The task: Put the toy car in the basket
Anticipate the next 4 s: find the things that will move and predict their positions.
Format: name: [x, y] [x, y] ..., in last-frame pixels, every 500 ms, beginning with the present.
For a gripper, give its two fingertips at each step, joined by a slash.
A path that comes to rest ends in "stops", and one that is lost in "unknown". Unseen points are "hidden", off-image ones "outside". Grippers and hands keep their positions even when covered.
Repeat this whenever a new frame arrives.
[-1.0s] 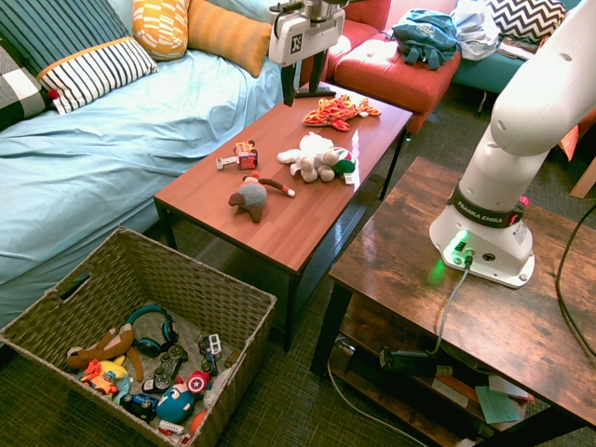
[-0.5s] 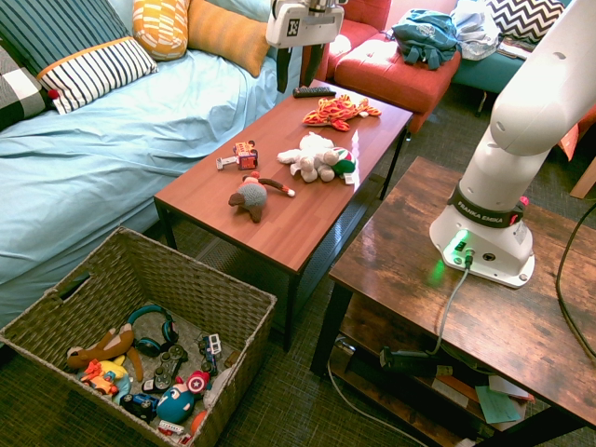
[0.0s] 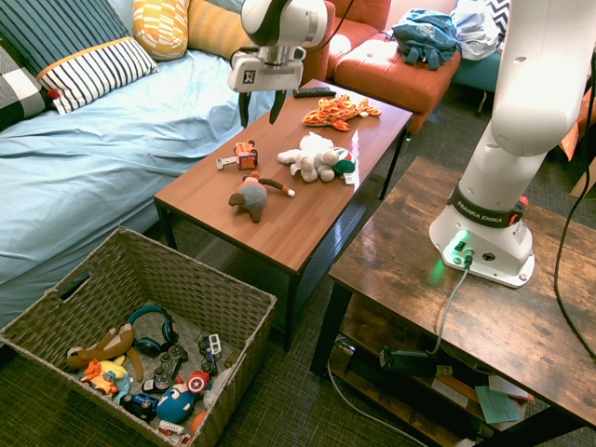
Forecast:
orange toy truck: [241, 156] [241, 156] [240, 157] [239, 157] [237, 158] [229, 140] [201, 190] [169, 256] [149, 295]
robot gripper: [245, 127]/[271, 123] [234, 143]/[261, 138] [227, 155]/[253, 149] [226, 155]/[251, 150] [231, 155]/[248, 151] [219, 138]/[237, 133] [192, 190]/[209, 181] [160, 259]/[177, 245] [141, 301]/[158, 284]

